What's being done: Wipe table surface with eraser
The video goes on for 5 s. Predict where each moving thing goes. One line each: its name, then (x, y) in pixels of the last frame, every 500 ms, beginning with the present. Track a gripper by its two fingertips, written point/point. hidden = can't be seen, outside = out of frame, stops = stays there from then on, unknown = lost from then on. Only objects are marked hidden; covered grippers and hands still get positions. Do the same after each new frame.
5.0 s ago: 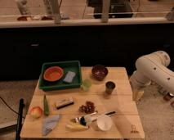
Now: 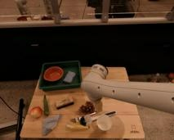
robot's right gripper: (99, 111)/(89, 93) (96, 112)/(86, 94) (91, 114)/(81, 96) (89, 115)/(80, 97) (87, 115)/(79, 99) (79, 114)/(70, 96) (72, 112)/(64, 95) (68, 111)/(60, 93) (65, 111)/(58, 94) (65, 111)/(58, 95) (66, 111)/(60, 95)

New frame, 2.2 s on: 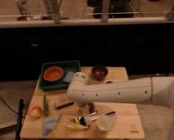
robot's right gripper: (86, 115)/(77, 97) (76, 114)/(68, 96) (70, 111)/(62, 94) (67, 111)/(60, 94) (65, 111)/(58, 94) (66, 111)/(59, 95) (67, 112)/(61, 95) (68, 113)/(63, 97) (67, 111)/(63, 99) (68, 111)/(63, 100) (67, 108)/(65, 102)

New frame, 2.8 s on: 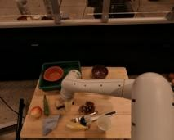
robot's right gripper: (66, 111)/(60, 95) (68, 112)/(62, 96) (68, 113)/(63, 98) (68, 112)/(63, 99) (66, 108)/(64, 102) (67, 105)/(65, 102) (67, 104)/(66, 102) (66, 103)/(66, 101) (66, 103)/(66, 101) (66, 103)/(65, 102) (64, 106)/(63, 104)

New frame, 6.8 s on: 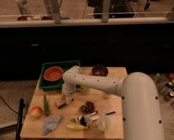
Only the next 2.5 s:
whiteboard eraser: (64, 102) (63, 106) (65, 108) (70, 106) (71, 101) (69, 101)
robot's right gripper: (65, 101)/(64, 100) (61, 106)/(60, 105) (66, 108)/(65, 107) (71, 106)/(70, 105) (72, 100)/(71, 99) (67, 101)/(66, 100)

